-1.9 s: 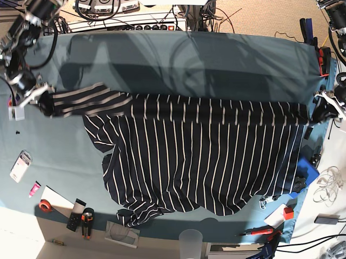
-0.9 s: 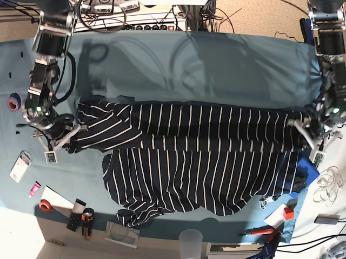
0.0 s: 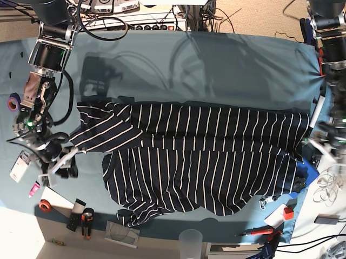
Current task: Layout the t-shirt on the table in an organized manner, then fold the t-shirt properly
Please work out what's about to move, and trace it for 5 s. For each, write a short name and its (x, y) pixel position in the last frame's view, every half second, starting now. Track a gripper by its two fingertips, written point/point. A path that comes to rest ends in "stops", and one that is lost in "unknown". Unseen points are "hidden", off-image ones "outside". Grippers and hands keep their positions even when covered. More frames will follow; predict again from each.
robot's left gripper: (332, 159)/(319, 160) (344, 149)/(335, 150) (338, 125)/(329, 126) (338, 125)/(329, 126) (328, 127)/(319, 126) (314, 116)/(304, 120) (305, 116)/(297, 123) (305, 125)/(297, 131) (311, 129)/(302, 133) (315, 111)/(306, 117) (309, 114)/(301, 121)
robot's right gripper: (79, 169)/(71, 170) (55, 152)/(48, 152) (86, 100)/(80, 100) (86, 104)/(77, 102) (103, 114)/(95, 112) stops

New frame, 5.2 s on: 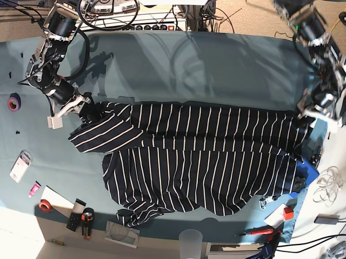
black striped t-shirt: (191, 155) (191, 155) (187, 150) (185, 136) (183, 122) (182, 113) stops
robot's left gripper: (306, 118)/(298, 125) (296, 126)/(295, 126) (291, 115)/(290, 115) (296, 90)/(295, 91) (298, 74)/(297, 74) (303, 71)/(301, 72) (318, 78)/(310, 79) (326, 94)/(317, 95) (326, 98)/(318, 99) stops
robot's right gripper: (103, 112)/(95, 110) (97, 111)/(96, 111) (71, 98)/(70, 98) (63, 71)/(62, 70) (63, 57)/(62, 57) (62, 49)/(60, 49) (47, 59)/(43, 58) (18, 105)/(13, 104) (69, 142)/(64, 141) (77, 141)/(64, 140) (99, 135)/(87, 133)

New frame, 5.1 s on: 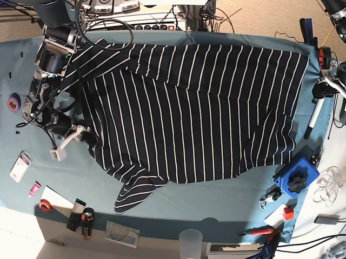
black striped t-shirt: (182, 112) (180, 112) (174, 113) (172, 114) (169, 114) stops
robot's left gripper: (326, 98)/(317, 99) (326, 98)/(317, 100) (324, 101)/(316, 101) (303, 120)/(294, 117) (293, 121)/(283, 118) (293, 121)/(284, 117) (293, 121)/(284, 118) (293, 121)/(284, 117) (293, 121)/(284, 118) (294, 124)/(284, 120) (294, 124)/(284, 120)
robot's right gripper: (97, 133)/(89, 132) (77, 131)/(76, 131) (56, 137)/(54, 137) (58, 148)/(50, 147) (82, 186)/(73, 188) (103, 165)/(94, 167) (96, 157)/(95, 158) (78, 147)/(78, 147) (75, 139)/(66, 142) (92, 160)/(83, 161) (97, 151)/(94, 152)

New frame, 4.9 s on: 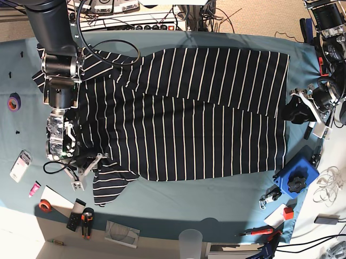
robot's left gripper: (294, 124)/(284, 120) (294, 124)/(284, 121) (293, 124)/(284, 121) (293, 124)/(284, 121) (293, 124)/(284, 121) (293, 124)/(284, 121) (293, 124)/(284, 121) (297, 131)/(287, 128) (297, 135)/(287, 132) (287, 172)/(276, 170) (281, 166)/(270, 165)
robot's right gripper: (101, 155)/(92, 156) (90, 141)/(88, 142) (93, 120)/(92, 121) (97, 123)/(91, 126) (68, 153)/(61, 154) (88, 148)/(81, 147) (89, 146)/(88, 146) (91, 153)/(90, 153) (88, 172)/(87, 172) (72, 169)/(72, 169) (70, 167)/(70, 167)

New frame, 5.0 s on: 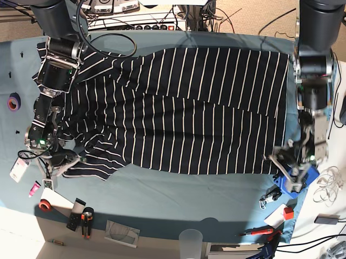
black striped t-shirt: (168, 111) (168, 111) (166, 116) (166, 129) (171, 128) (171, 128) (172, 128) (171, 127) (171, 119) stops
robot's left gripper: (282, 166)/(272, 166) (274, 169)/(264, 169) (267, 171)/(266, 171) (270, 195)/(269, 195) (286, 198)/(285, 197) (286, 197)/(286, 197) (283, 197)/(282, 197) stops
robot's right gripper: (70, 167)/(70, 167) (70, 165)/(70, 165) (62, 178)/(62, 178) (57, 214)/(57, 214) (60, 227)/(59, 227) (66, 212)/(66, 212) (85, 151)/(77, 151) (76, 130)/(75, 130) (61, 114)/(60, 114) (50, 120)/(42, 123) (57, 167)/(50, 167)

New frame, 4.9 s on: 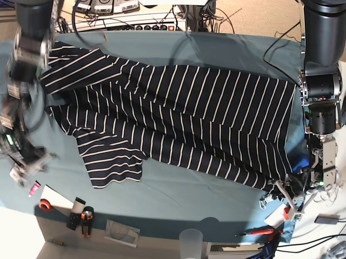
black striped t-shirt: (171, 119) (171, 119) (171, 119) (171, 119) (170, 124) (169, 131) (167, 138) (166, 134) (165, 127) (164, 118) (162, 111)
robot's left gripper: (283, 197)/(282, 196) (283, 197)/(282, 196) (283, 197)/(282, 196) (278, 196)/(277, 196) (277, 197)/(276, 197) (278, 197)/(277, 197) (277, 206)/(276, 206) (283, 215)/(282, 215) (279, 181)/(278, 181) (282, 168)/(281, 168) (277, 141)/(277, 141)
robot's right gripper: (46, 162)/(39, 162) (89, 171)/(82, 171) (86, 170)/(75, 170) (88, 160)/(77, 159) (108, 163)/(99, 163) (79, 177)/(79, 177) (57, 216)/(56, 216) (61, 222)/(61, 222) (68, 210)/(67, 210) (56, 165)/(55, 165) (49, 123)/(48, 123)

